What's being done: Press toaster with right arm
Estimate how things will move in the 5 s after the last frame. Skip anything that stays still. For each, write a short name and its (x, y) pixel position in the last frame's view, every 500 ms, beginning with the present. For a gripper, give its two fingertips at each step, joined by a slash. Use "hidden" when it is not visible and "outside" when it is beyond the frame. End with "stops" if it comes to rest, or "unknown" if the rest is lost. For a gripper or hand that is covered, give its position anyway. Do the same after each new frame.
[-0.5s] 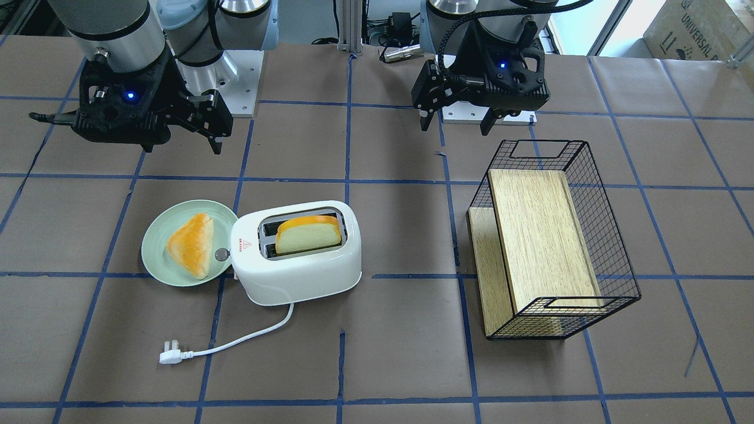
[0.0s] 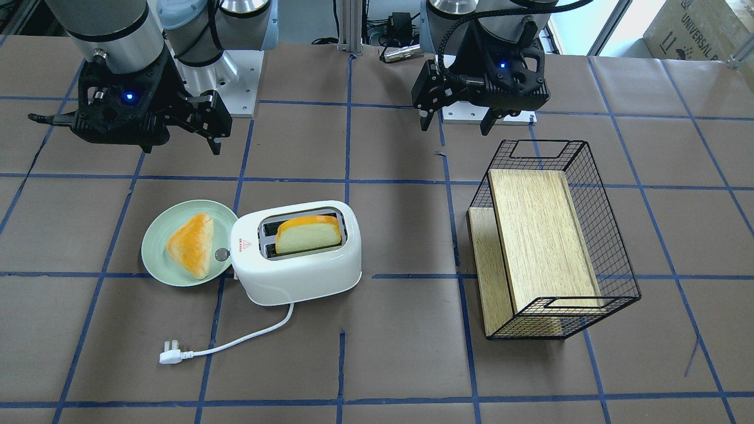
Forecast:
left gripper: (217, 154)/(147, 152) (217, 171)/(146, 174) (217, 188)/(144, 196) (216, 210)/(154, 221) (215, 237)/(171, 246) (216, 250)/(188, 259) (218, 253)/(198, 260) (219, 252)/(204, 258) (221, 251)/(209, 255) stops

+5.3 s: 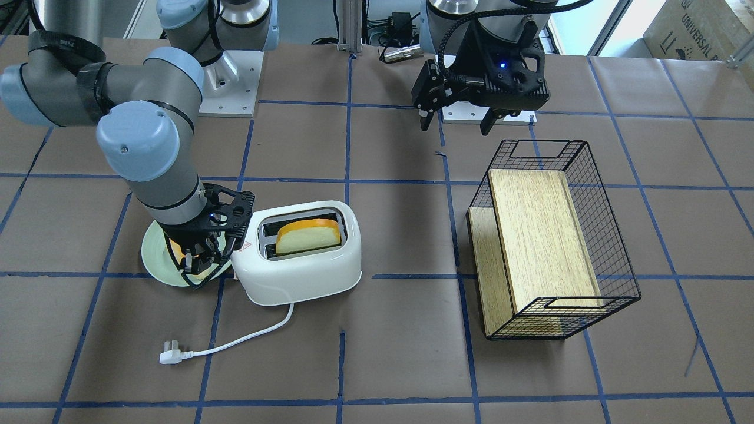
left gripper: (224, 253)/(216, 256) (224, 258)/(217, 260) (225, 262)/(218, 264) (226, 266)/(218, 268) (226, 270)/(219, 272) (220, 251)/(206, 256) (200, 227)/(170, 237) (201, 206)/(158, 215) (201, 185)/(146, 192) (202, 165)/(134, 172) (204, 165)/(137, 173)

